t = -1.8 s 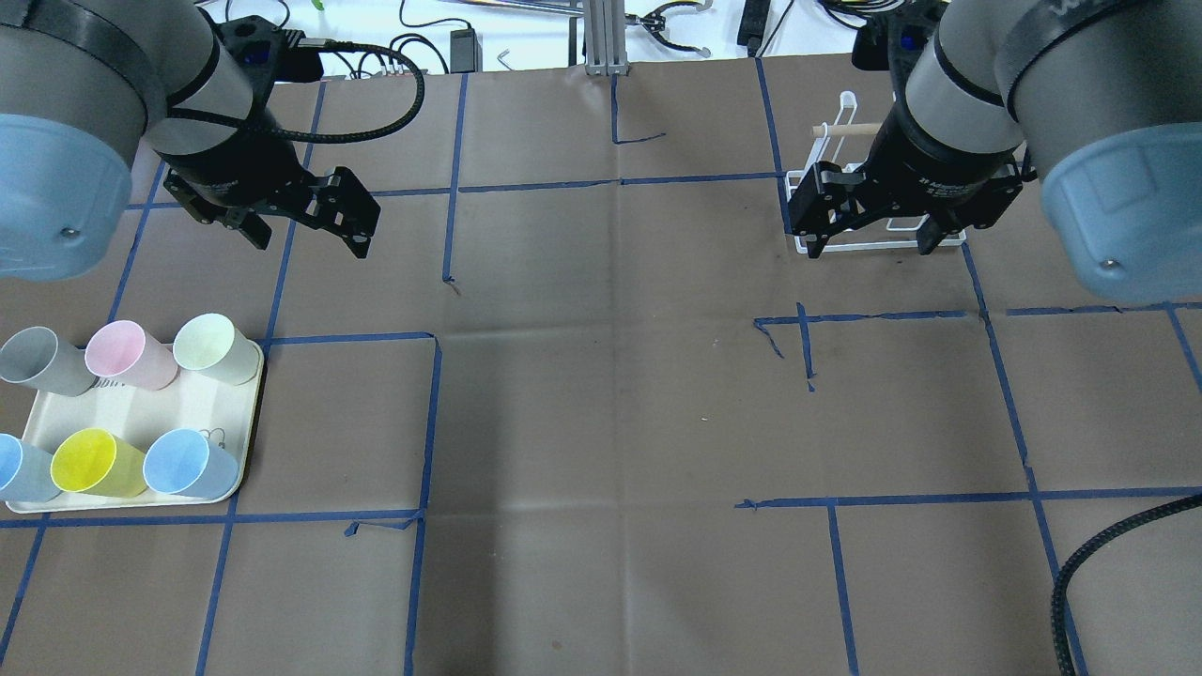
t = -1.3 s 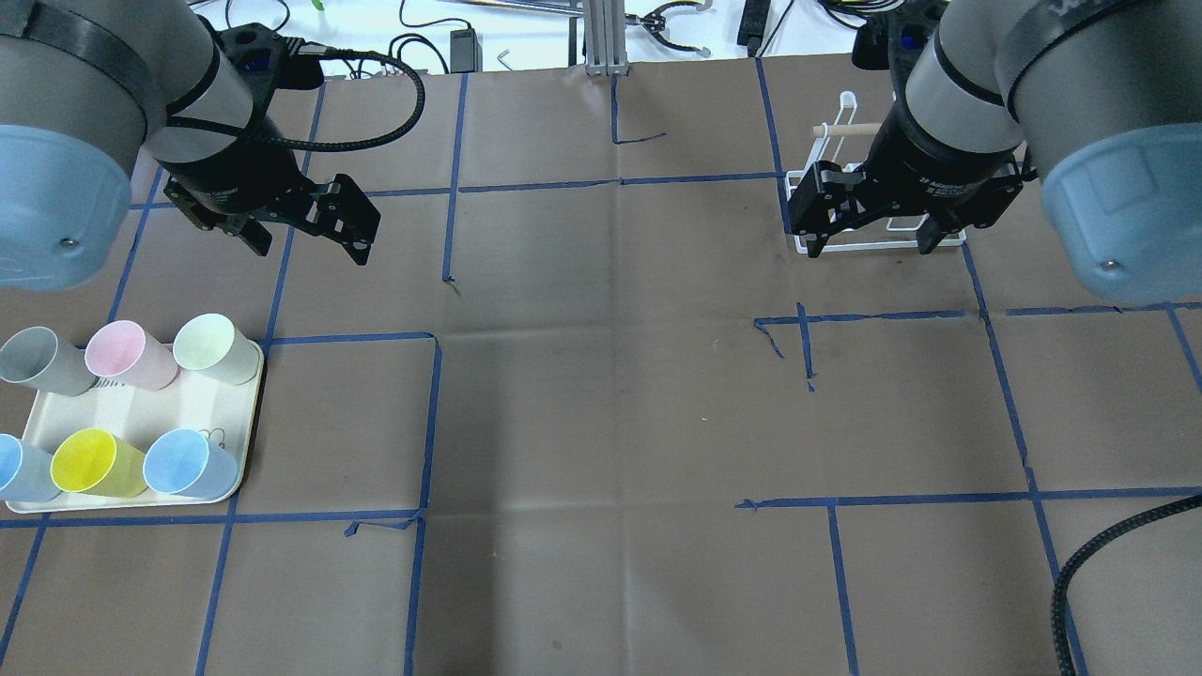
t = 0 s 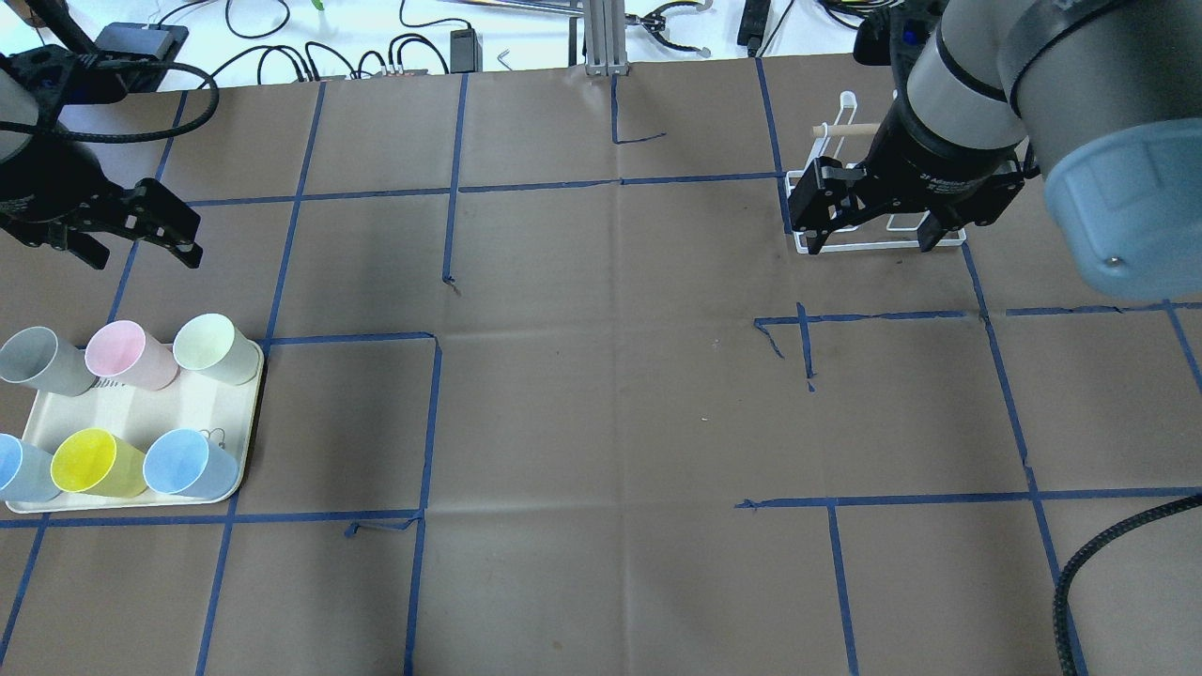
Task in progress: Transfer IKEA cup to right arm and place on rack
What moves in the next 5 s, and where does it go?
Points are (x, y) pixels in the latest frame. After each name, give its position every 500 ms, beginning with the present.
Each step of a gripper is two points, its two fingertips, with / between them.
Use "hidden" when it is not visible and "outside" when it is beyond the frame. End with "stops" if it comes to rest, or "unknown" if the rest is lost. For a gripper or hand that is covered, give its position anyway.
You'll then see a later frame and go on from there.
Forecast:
white plastic cup: (216, 351) (216, 351) (216, 351) (216, 352) (216, 353) (216, 355) (208, 348) (198, 341) (189, 334) (142, 303) (115, 252)
robot's left gripper: (110, 261)/(197, 260) (98, 273)/(179, 272) (156, 303)/(228, 303) (194, 345)/(261, 344) (191, 361)/(257, 358) (188, 359)/(253, 356) (196, 354)/(248, 352) (223, 354)/(233, 354) (210, 326)/(212, 326) (156, 287)/(158, 287) (123, 237)/(125, 237)
robot's right gripper: (813, 246)/(915, 244) (813, 246)/(914, 245) (812, 247)/(913, 245) (811, 248)/(912, 247) (810, 248)/(910, 247) (810, 248)/(910, 246) (809, 251)/(909, 250) (809, 251)/(908, 250) (808, 248)/(908, 247) (790, 206)/(887, 212) (748, 144)/(835, 161)

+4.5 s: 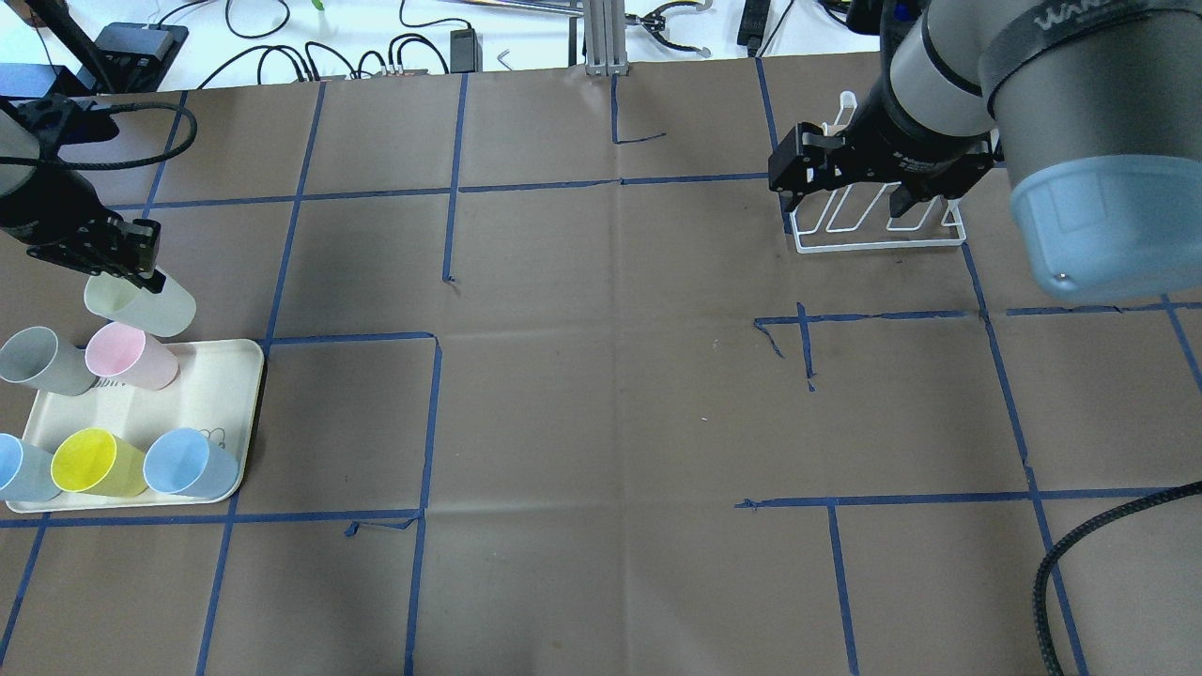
white plastic cup: (141, 302) (117, 251) (212, 183) (289, 66) (378, 44) (460, 90) (520, 124) (555, 143) (575, 152) stops
robot's left gripper: (155, 286)/(157, 286) (123, 236)/(125, 236) (219, 162)/(220, 162) (287, 58)/(288, 58) (371, 51)/(373, 52) (450, 124)/(452, 126) (517, 161)/(518, 162) (549, 179)/(550, 181) (564, 187)/(565, 189) stops
robot's right gripper: (790, 205)/(886, 210) (746, 143)/(834, 160) (702, 76)/(772, 124) (707, 40)/(748, 120) (722, 53)/(725, 149) (728, 77)/(717, 172) (696, 97)/(690, 190) (682, 110)/(679, 201) (659, 118)/(658, 210) (640, 113)/(638, 206) (608, 101)/(611, 192)

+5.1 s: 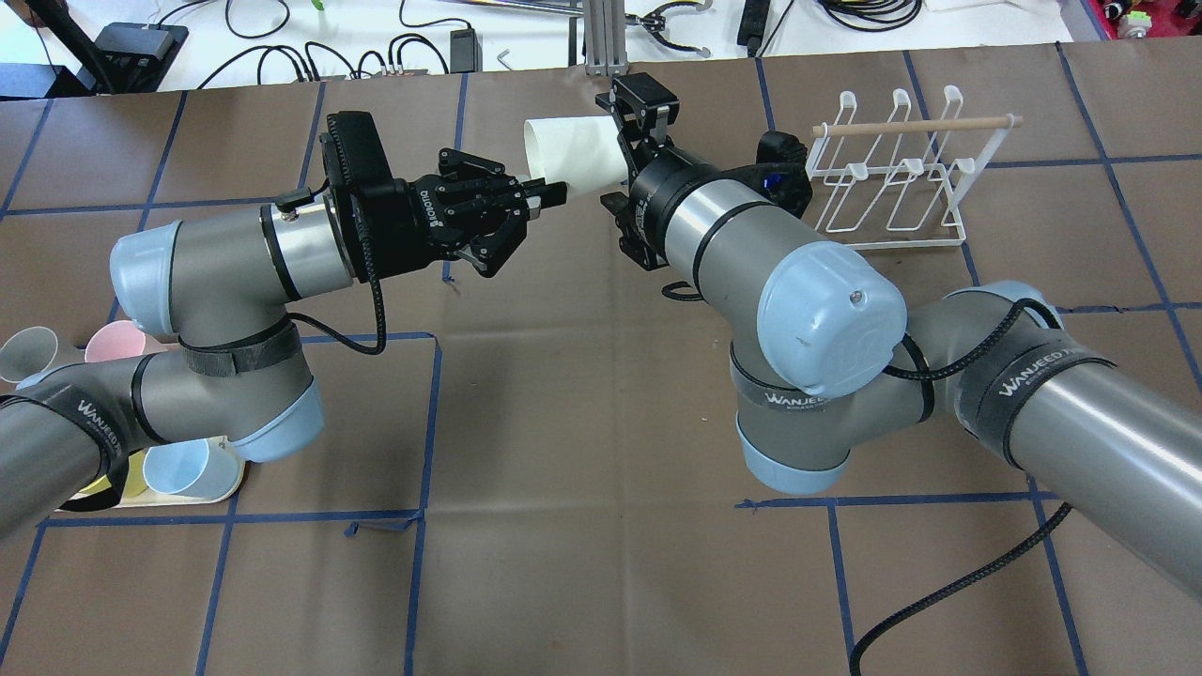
white plastic cup: (579, 154) (579, 154) (578, 153) (577, 152) (577, 152) (577, 152) (618, 120) (683, 70) (778, 54) (868, 53) (864, 64)
robot's left gripper: (565, 187)/(566, 189) (565, 188)/(566, 190) (565, 188)/(566, 189) (565, 186)/(566, 188) (557, 174)/(566, 189) (523, 147)/(560, 214) (432, 120)/(474, 176) (383, 118)/(435, 160) (313, 130)/(378, 155) (260, 177)/(332, 177) (255, 213)/(340, 203)
robot's right gripper: (607, 101)/(609, 192) (593, 96)/(597, 187) (587, 101)/(592, 186) (585, 108)/(589, 172) (584, 107)/(589, 171) (584, 107)/(589, 171) (602, 81)/(610, 144) (691, 17)/(712, 74) (787, 1)/(825, 39) outside/(918, 11) (856, 6)/(910, 12)

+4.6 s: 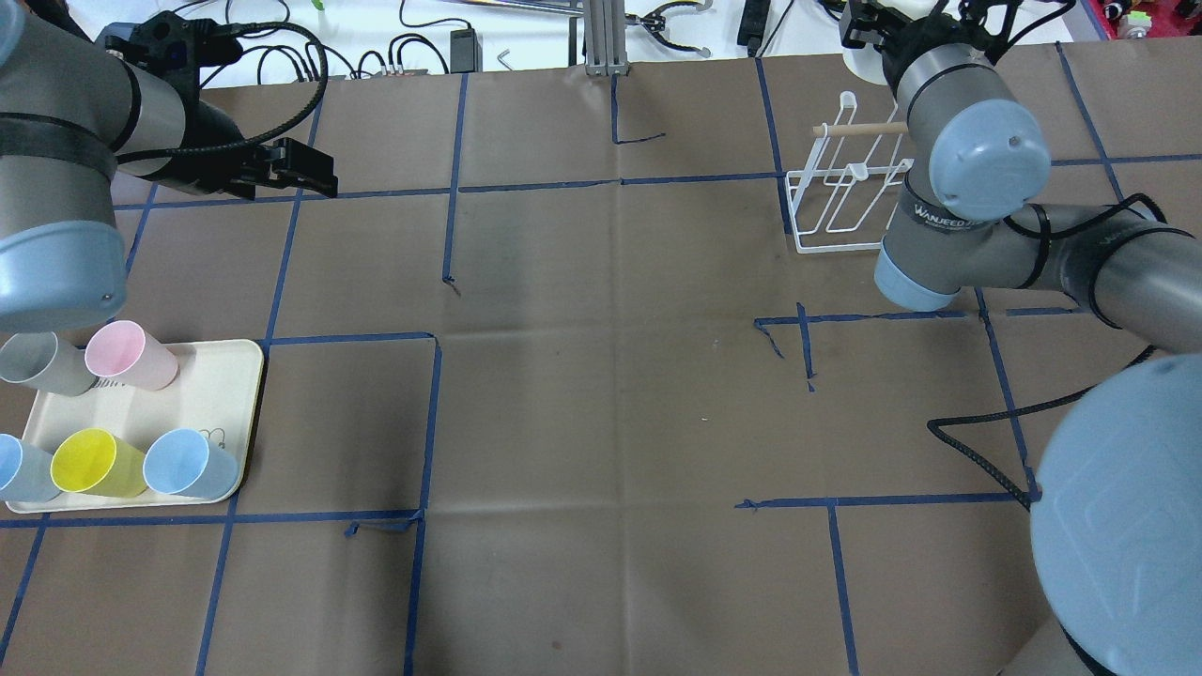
white plastic cup: (871, 54) (861, 69) (850, 83) (841, 101) (838, 117) (838, 120) (838, 120) (838, 120) (838, 120) hidden hidden
robot's left gripper: (257, 191)/(332, 187) (250, 223)/(338, 209) (236, 242)/(332, 230) (201, 249)/(299, 241) (103, 289)/(198, 285) (63, 347)/(152, 344) (73, 393)/(157, 391) (118, 417)/(196, 415) (163, 439)/(235, 437) (175, 448)/(245, 445) (178, 463)/(247, 461)
robot's right gripper: outside/(922, 8) (851, 8)/(904, 12) (836, 31)/(886, 36) (830, 57)/(879, 61) (824, 51)/(893, 58) outside/(900, 4) outside outside outside outside/(744, 2) outside/(742, 12)

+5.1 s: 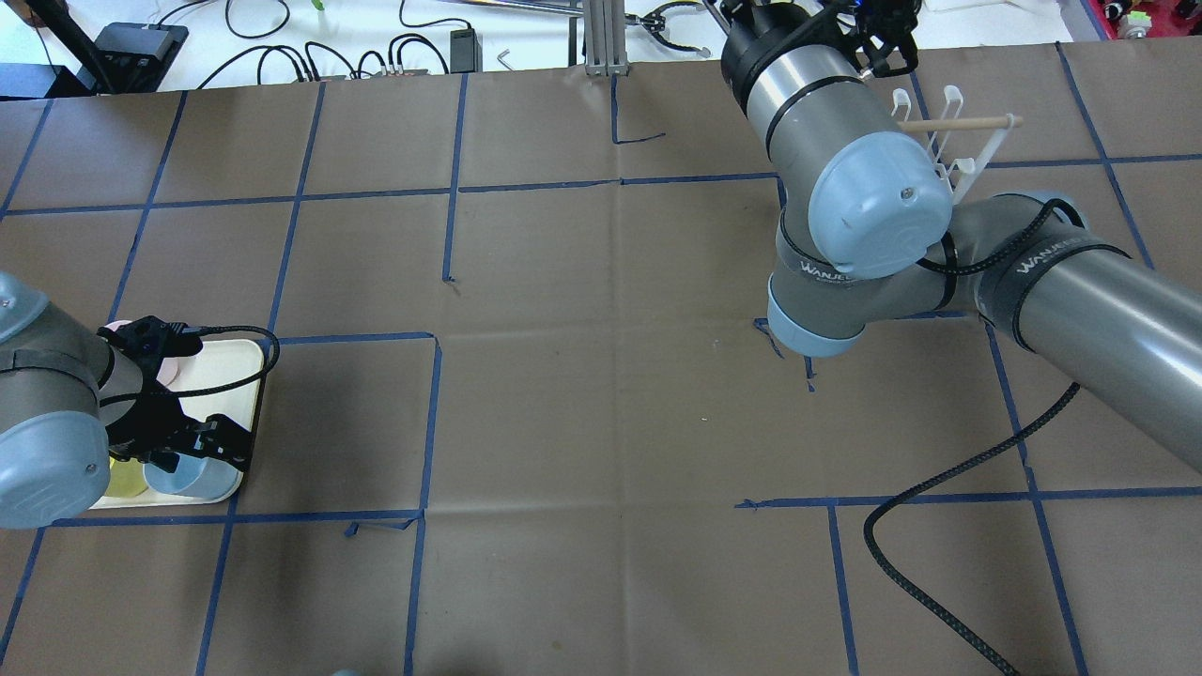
light blue plastic cup: (190, 464) (190, 464) (174, 457) (101, 407) (55, 320) (150, 174) (268, 87) (380, 38) (472, 85) (550, 128) (574, 137)
robot's left gripper: (178, 464)/(246, 462) (193, 469)/(228, 468) (200, 462)/(201, 462) (134, 412)/(135, 412) (41, 315)/(43, 315) (148, 170)/(149, 169) (272, 51)/(274, 51) (381, 55)/(382, 55) (470, 127)/(471, 128) (551, 166)/(552, 167) (568, 174)/(569, 175)
robot's right gripper: outside/(742, 13) outside/(737, 24) outside/(734, 33) outside/(720, 44) outside/(711, 82) (693, 19)/(688, 112) (694, 22)/(686, 115) (692, 24)/(685, 117) (685, 26)/(679, 119) (668, 36)/(658, 129) (664, 74)/(657, 163)

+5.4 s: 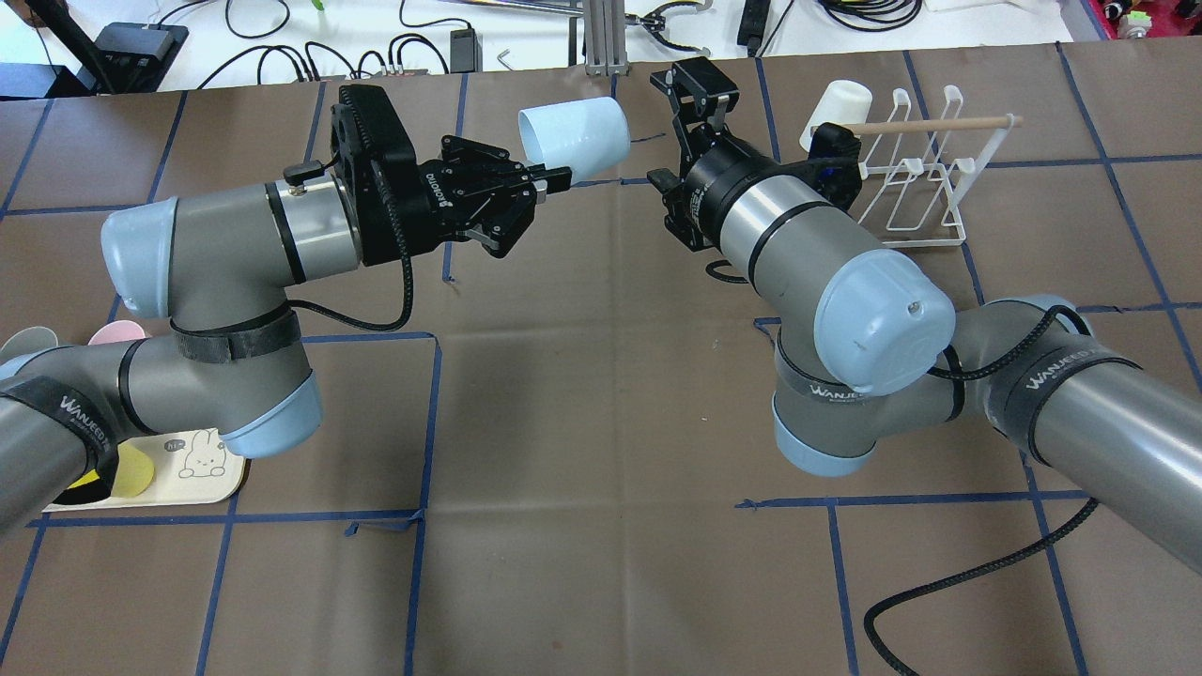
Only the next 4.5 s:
robot's left gripper: (569, 174)/(569, 175) (568, 172)/(569, 174) (568, 171)/(569, 172) (568, 170)/(569, 172) (568, 169)/(569, 171) (568, 168)/(569, 170) (567, 168)/(569, 170) (567, 168)/(568, 169) (559, 152)/(569, 166) (530, 132)/(569, 183)
robot's right gripper: (660, 80)/(655, 169) (636, 97)/(635, 185) (612, 91)/(614, 182) (605, 76)/(607, 168) (602, 76)/(605, 167) (594, 77)/(598, 168) (583, 87)/(589, 175) (581, 89)/(585, 158) stops

